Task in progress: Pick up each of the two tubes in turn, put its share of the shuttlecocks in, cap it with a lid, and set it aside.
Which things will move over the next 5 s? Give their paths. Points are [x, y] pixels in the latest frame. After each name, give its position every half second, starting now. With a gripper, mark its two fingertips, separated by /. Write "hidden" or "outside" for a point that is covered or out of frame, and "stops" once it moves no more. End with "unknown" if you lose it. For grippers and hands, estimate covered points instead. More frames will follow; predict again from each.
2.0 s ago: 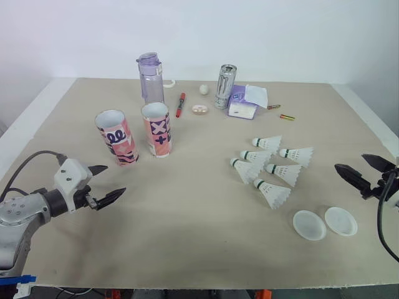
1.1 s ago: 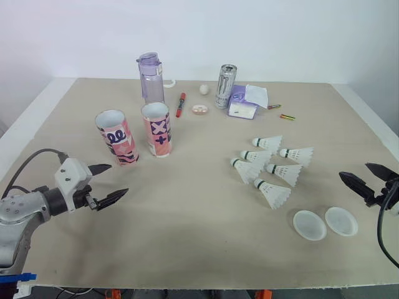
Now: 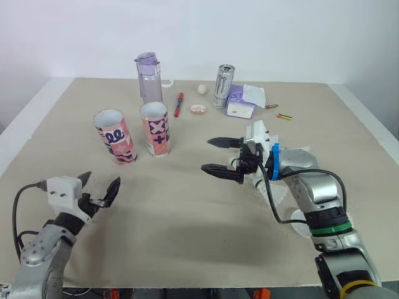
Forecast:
pink tube with navy lettering: [115, 137] [112, 138] [112, 138] [112, 136] [111, 134] [114, 134] [111, 135] [143, 155] [177, 168] [191, 175] [194, 177]
round white plastic lid: [307, 223] [305, 222] [305, 222] [306, 222] [306, 223] [307, 224] [307, 224] [310, 226] [311, 227] [312, 228] [314, 229]
left gripper: [91, 172]/[120, 177] [99, 161]/[123, 168] [105, 154]/[128, 163] [108, 150]/[131, 158] [111, 145]/[134, 152] [114, 141]/[137, 148] [110, 143]/[133, 150] [140, 163]/[150, 178] [167, 176]/[172, 194] [175, 180]/[178, 197] [178, 180]/[181, 197]
right gripper: [207, 141]/[201, 168] [199, 143]/[193, 170] [200, 143]/[194, 169] [202, 141]/[195, 167] [204, 140]/[197, 166] [205, 139]/[198, 165] [206, 142]/[198, 168] [212, 154]/[206, 184] [222, 167]/[215, 198] [245, 172]/[233, 199] [281, 179]/[258, 196]

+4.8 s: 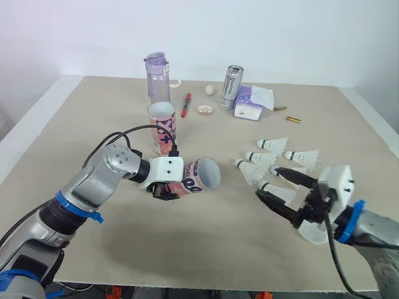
pink tube with navy lettering: [193, 178] [196, 176] [196, 176] [196, 176] [196, 176] [195, 173] [196, 170] stops
white shuttlecock: [277, 194] [278, 194] [278, 194] [278, 194] [278, 193] [274, 168] [255, 150] [230, 152] hidden hidden hidden
right gripper: [274, 169]/[256, 192] [291, 194]/[262, 202] [285, 196]/[255, 198] [282, 195]/[255, 194] [275, 193]/[263, 193] [270, 173]/[263, 173] [253, 158]/[247, 161] [233, 152]/[223, 166] [239, 141]/[221, 170] [246, 151]/[224, 168] [253, 161]/[227, 166]

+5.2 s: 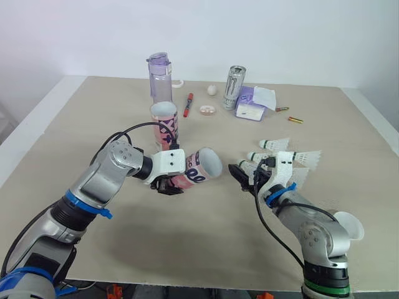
white shuttlecock: [252, 171] [248, 163] [244, 156] [242, 151] hidden hidden hidden hidden hidden hidden hidden
white shuttlecock: [292, 176] hidden hidden hidden hidden [295, 176] [295, 176] [294, 176] [293, 175] [292, 173] [273, 164]
right gripper: [256, 165]/[228, 165] [250, 162]/[231, 164] [245, 159]/[234, 164] [238, 153]/[232, 165] [227, 143]/[222, 169] [270, 143]/[252, 166] [316, 171]/[292, 177] [306, 180]/[288, 187] [300, 177]/[286, 182] [293, 175]/[285, 177] [271, 167]/[266, 169]

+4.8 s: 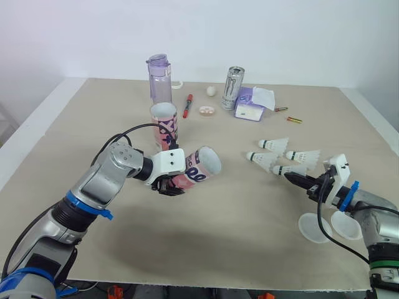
pink tube with navy lettering: [195, 168] [197, 168] [198, 168] [199, 167] [204, 168] [205, 169] [200, 168] [199, 167] [203, 171] [207, 176] [211, 181]
white shuttlecock: [291, 173] [246, 152] [222, 148] [213, 157] [214, 162] hidden hidden hidden hidden hidden [212, 173]
left gripper: [181, 175]/[185, 192] [184, 175]/[187, 192] [185, 175]/[188, 192] [185, 175]/[189, 192] [188, 176]/[192, 194] [190, 176]/[193, 194] [186, 175]/[190, 192] [185, 174]/[189, 191] [194, 177]/[197, 195] [204, 181]/[208, 200] [215, 185]/[219, 204]
right gripper: [289, 173]/[284, 174] [244, 157]/[240, 162] [222, 152]/[217, 162] [230, 132]/[225, 153] [229, 145]/[228, 155] [203, 166]/[204, 170] [189, 172]/[189, 176] [202, 149]/[203, 153] [231, 154]/[231, 160] [261, 168]/[260, 177] [291, 182]/[289, 193]

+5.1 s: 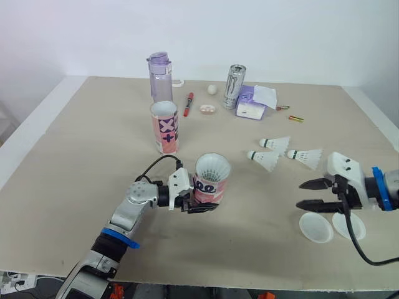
round white plastic lid: [316, 228] [316, 228] [310, 223] [279, 198] [247, 173] [227, 164] [224, 166] [216, 171] [217, 170] stops
right gripper: [299, 187]/[296, 205] [307, 195]/[305, 221] [303, 196]/[303, 220] [271, 174]/[271, 191] [239, 152]/[239, 162] [218, 146]/[218, 150] [213, 150]/[213, 155] [205, 156]/[206, 161] [206, 154]/[207, 159] [207, 152]/[208, 157] [208, 151]/[210, 156]

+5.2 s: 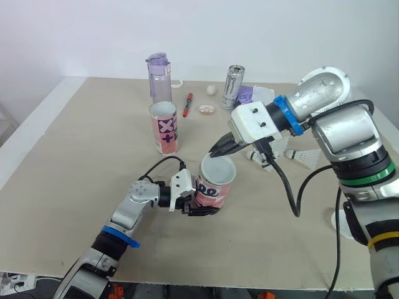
pink tube with navy lettering: [213, 184] [213, 184] [213, 184] [213, 184] [212, 185] [213, 185] [211, 181] [209, 181] [207, 182] [204, 183] [201, 184]
round white plastic lid: [218, 169] [218, 170] [217, 170] [216, 169] [214, 170] [216, 170] [214, 167] [211, 166] [209, 167] [205, 169] [202, 170]
left gripper: [216, 189]/[220, 209] [216, 189]/[220, 209] [216, 189]/[220, 209] [216, 189]/[220, 209] [216, 189]/[220, 208] [216, 190]/[220, 209] [214, 186]/[219, 205] [210, 182]/[215, 208] [202, 182]/[207, 212] [193, 182]/[198, 212] [183, 183]/[188, 212]
right gripper: [209, 152]/[210, 156] [208, 155]/[209, 159] [207, 135]/[216, 160] [209, 161]/[210, 165] [206, 166]/[207, 169] [224, 154]/[224, 157] [247, 161]/[246, 164] [236, 186]/[234, 205] [222, 187]/[219, 215] [207, 185]/[203, 213] [192, 183]/[187, 211]

